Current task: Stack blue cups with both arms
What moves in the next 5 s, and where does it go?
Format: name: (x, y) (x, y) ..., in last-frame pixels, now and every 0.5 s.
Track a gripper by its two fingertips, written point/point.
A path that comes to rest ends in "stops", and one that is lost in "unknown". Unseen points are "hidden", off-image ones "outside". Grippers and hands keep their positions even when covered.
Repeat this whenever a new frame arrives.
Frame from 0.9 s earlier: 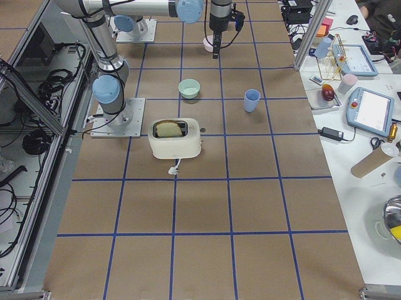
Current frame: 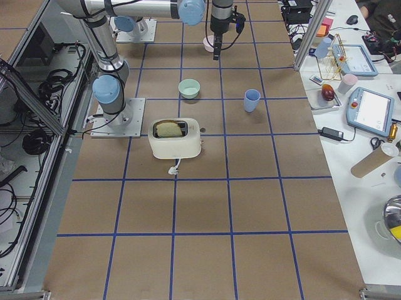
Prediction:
blue cup: (252, 101) (252, 101) (252, 101) (252, 101) (252, 101) (252, 101) (250, 99) (247, 93) (243, 86) (236, 74) (225, 53)
blue cup: hidden hidden hidden (223, 16) (230, 17) (231, 24) (223, 39) (216, 48) (209, 56) (204, 61) (204, 61)
right gripper: (216, 60)/(217, 56) (227, 72)/(227, 68) (238, 84)/(238, 79) (247, 95)/(247, 91) (249, 103)/(249, 99) (250, 110)/(250, 105) (250, 110)/(250, 105) (248, 102)/(247, 97) (245, 93)/(244, 89) (238, 79)/(237, 75) (225, 57)/(225, 53)
left gripper: outside outside outside (223, 19)/(223, 16) (231, 20)/(231, 17) (232, 27)/(232, 24) (227, 38)/(227, 35) (222, 32)/(222, 29) (218, 27)/(218, 23) (216, 23)/(216, 20) outside

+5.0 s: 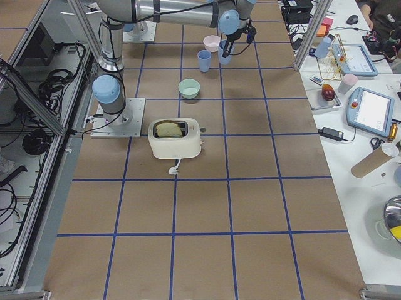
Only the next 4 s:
blue cup: (225, 53) (215, 44) (209, 42) (206, 45) (204, 47) (204, 50) (204, 53) stops
right gripper: (225, 57)/(225, 53) (214, 48)/(215, 45) (208, 45)/(209, 42) (205, 47)/(206, 44) (207, 49)/(208, 46) (214, 52)/(215, 48) (221, 54)/(221, 50) (223, 56)/(224, 52) (224, 59)/(225, 55)

